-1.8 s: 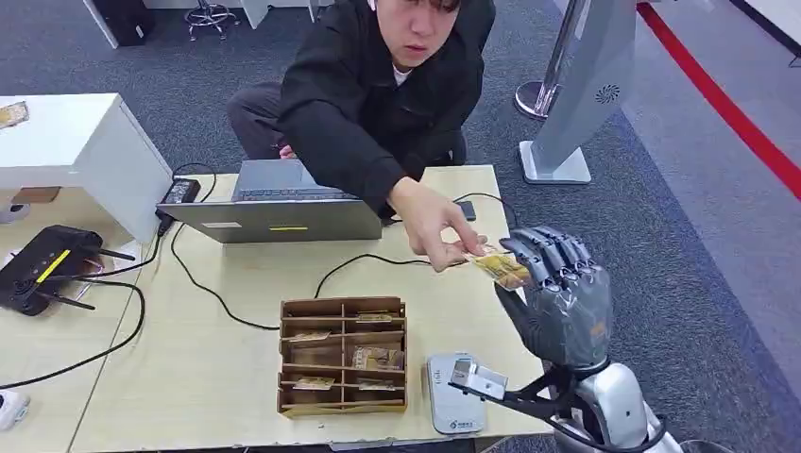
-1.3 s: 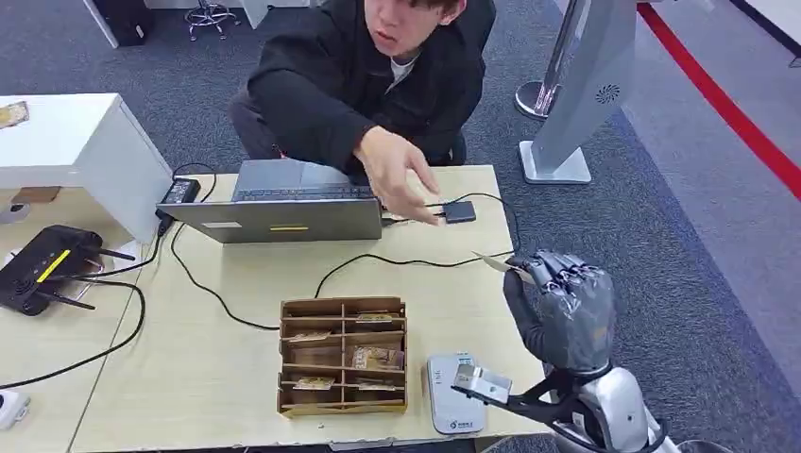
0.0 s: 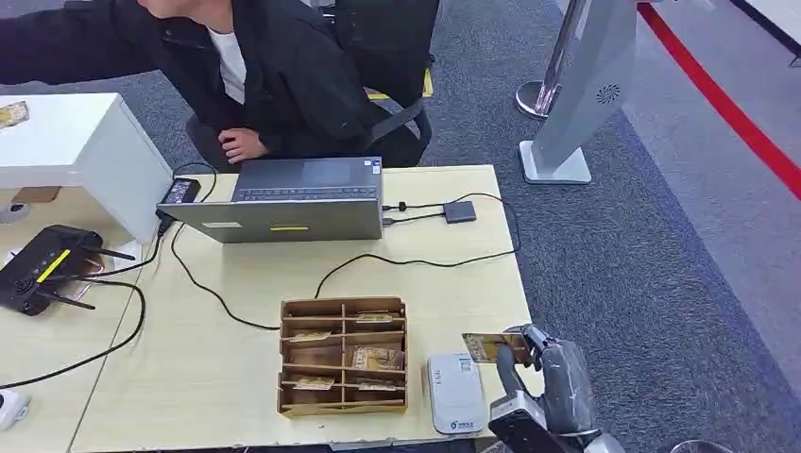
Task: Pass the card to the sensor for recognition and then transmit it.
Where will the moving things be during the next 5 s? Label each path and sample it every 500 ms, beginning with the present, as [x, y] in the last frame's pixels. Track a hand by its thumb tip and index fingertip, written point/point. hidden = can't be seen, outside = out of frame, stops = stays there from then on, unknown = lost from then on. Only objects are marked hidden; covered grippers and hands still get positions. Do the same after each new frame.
yellow printed card: [496, 348] [488, 362] [478, 374] [468, 379] [464, 379] [463, 380] [463, 380] [463, 380] [462, 379] [468, 368] [473, 350]
teal bottle: hidden hidden [194, 18] [223, 13] hidden hidden [180, 2] [180, 4] [68, 20] [41, 60] [28, 79]
grey robot hand: [504, 350]/[508, 332] [495, 362]/[499, 345] [483, 373]/[487, 356] [472, 380]/[475, 362] [468, 381]/[471, 363] [467, 383]/[471, 364] [467, 382]/[471, 363] [467, 382]/[471, 363] [466, 379]/[469, 362] [470, 369]/[473, 351] [477, 352]/[478, 334]
human hand on the left: outside outside [196, 7]/[187, 12] [220, 3]/[215, 10] [200, 2]/[193, 5] [190, 2]/[182, 4] [189, 8]/[179, 15] [190, 9]/[182, 16] [58, 1]/[49, 10] [21, 34]/[17, 24] [29, 73]/[4, 53]
human hand on the right: [224, 134]/[220, 139] [222, 62]/[211, 69] [232, 12]/[216, 20] [237, 3]/[221, 9] [205, 3]/[195, 7] [195, 9]/[186, 15] [192, 13]/[185, 19] [196, 18]/[189, 24] [240, 61]/[230, 75] [324, 75]/[315, 88] [389, 63]/[383, 75]

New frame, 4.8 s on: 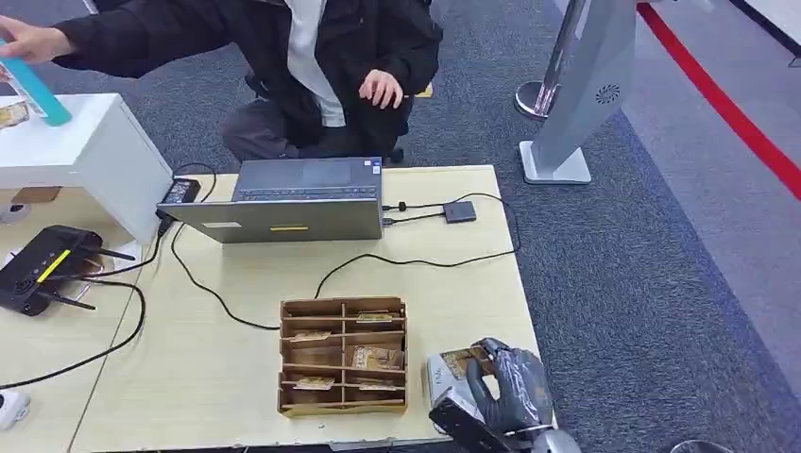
yellow printed card: [471, 362] [478, 334] [482, 298] [475, 250] [458, 212] [434, 186] hidden hidden hidden hidden hidden
grey robot hand: [472, 363]/[474, 345] [483, 337]/[483, 321] [488, 303]/[485, 290] [479, 256]/[476, 243] [467, 227]/[466, 210] [451, 223]/[458, 188] [423, 269]/[474, 176] [431, 317]/[490, 218] [440, 365]/[505, 260] [438, 398]/[498, 296] [422, 403]/[456, 314]
human hand on the left: [1, 51]/[0, 31] [96, 70]/[78, 66] [189, 73]/[181, 89] [221, 90]/[213, 106] [238, 99]/[229, 116] [252, 91]/[241, 109] [313, 29]/[305, 36] [317, 32]/[313, 41] [321, 34]/[321, 46] [323, 36]/[326, 49] [322, 30]/[325, 43]
human hand on the right: [368, 83]/[360, 95] [400, 54]/[400, 66] [423, 70]/[428, 88] [453, 151]/[446, 187] [453, 185]/[449, 219] [418, 155]/[425, 170] [326, 2]/[337, 0] [334, 2]/[347, 2] [342, 2]/[357, 3] [345, 1]/[364, 3] [345, 4]/[364, 11]

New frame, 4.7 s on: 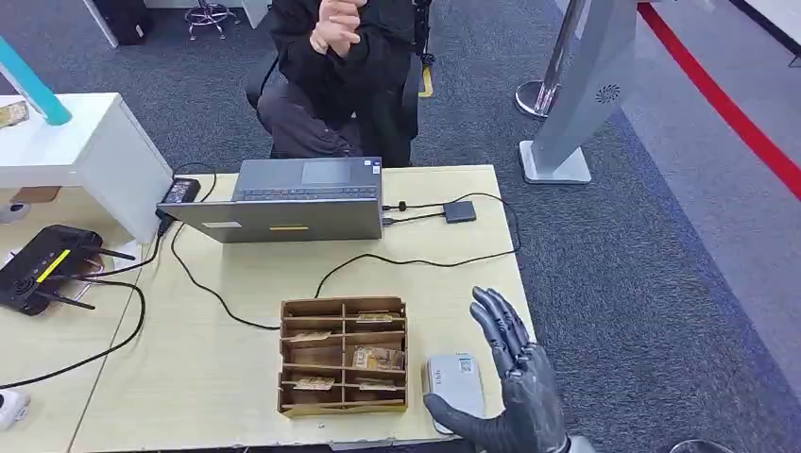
yellow printed card: hidden hidden [383, 20] [408, 28] [388, 26] [388, 27] [388, 28] [391, 57] [401, 86] [409, 105] [393, 110]
grey robot hand: [427, 399]/[473, 307] [418, 405]/[441, 321] [410, 410]/[412, 332] [405, 413]/[391, 339] [404, 416]/[378, 344] [402, 418]/[373, 348] [400, 420]/[368, 351] [398, 420]/[366, 359] [395, 422]/[364, 364] [393, 423]/[361, 365] [388, 419]/[359, 364]
human hand on the left: [322, 36]/[324, 49] [322, 24]/[327, 38] [335, 10]/[336, 21] [350, 3]/[345, 10] [344, 5]/[342, 18] [347, 5]/[344, 18] [349, 5]/[346, 18] [365, 16]/[362, 30] [379, 40]/[380, 52] [382, 55]/[384, 66] [371, 62]/[371, 74]
human hand on the right: [343, 1]/[363, 2] [348, 6]/[364, 19] [374, 15]/[388, 34] [397, 19]/[408, 41] [376, 12]/[385, 42] [376, 14]/[386, 44] [377, 16]/[387, 46] [380, 45]/[392, 71] [391, 77]/[404, 98] [401, 96]/[413, 116] [389, 101]/[399, 120]

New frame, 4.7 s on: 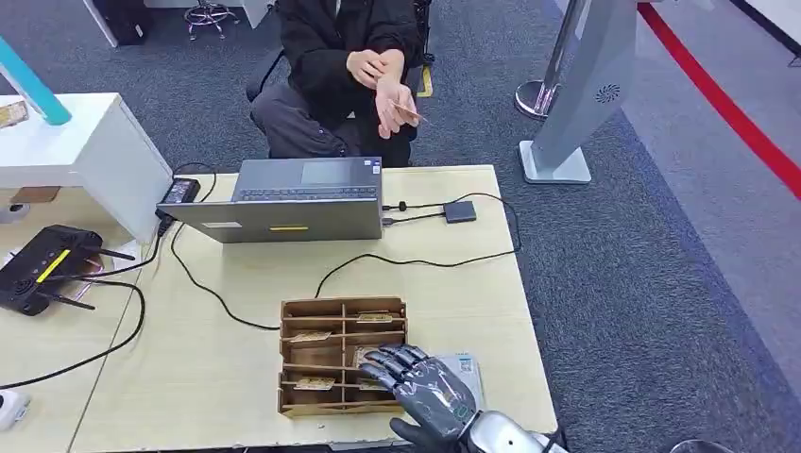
yellow printed card: [411, 113] [382, 108] [359, 92] [354, 64] [362, 51] [366, 51] [370, 50] [393, 65] [428, 90] [463, 115] [452, 111]
yellow printed card: [378, 385] [378, 385] [378, 385] [378, 385] hidden hidden [409, 323] [411, 301] [413, 264] [416, 227] [400, 170]
grey robot hand: [392, 423]/[360, 365] [386, 417]/[357, 362] [381, 408]/[359, 367] [377, 398]/[367, 379] [385, 389]/[378, 374] [406, 373]/[399, 357] [426, 357]/[420, 341] [435, 328]/[429, 312] [436, 290]/[430, 274] [436, 252]/[431, 237] [423, 241]/[427, 203]
human hand on the left: [382, 58]/[384, 69] [364, 65]/[362, 78] [346, 71]/[350, 87] [337, 67]/[352, 85] [343, 58]/[354, 75] [349, 59]/[357, 73] [354, 61]/[359, 72] [364, 85]/[367, 98] [376, 124]/[378, 141] [388, 163]/[390, 185] [381, 144]/[383, 164]
human hand on the right: [404, 103]/[414, 123] [378, 99]/[388, 118] [359, 86]/[366, 104] [358, 63]/[356, 78] [365, 57]/[355, 67] [367, 59]/[357, 68] [370, 62]/[360, 70] [391, 73]/[382, 81] [427, 91]/[419, 100] [462, 108]/[456, 119] [449, 102]/[444, 114]

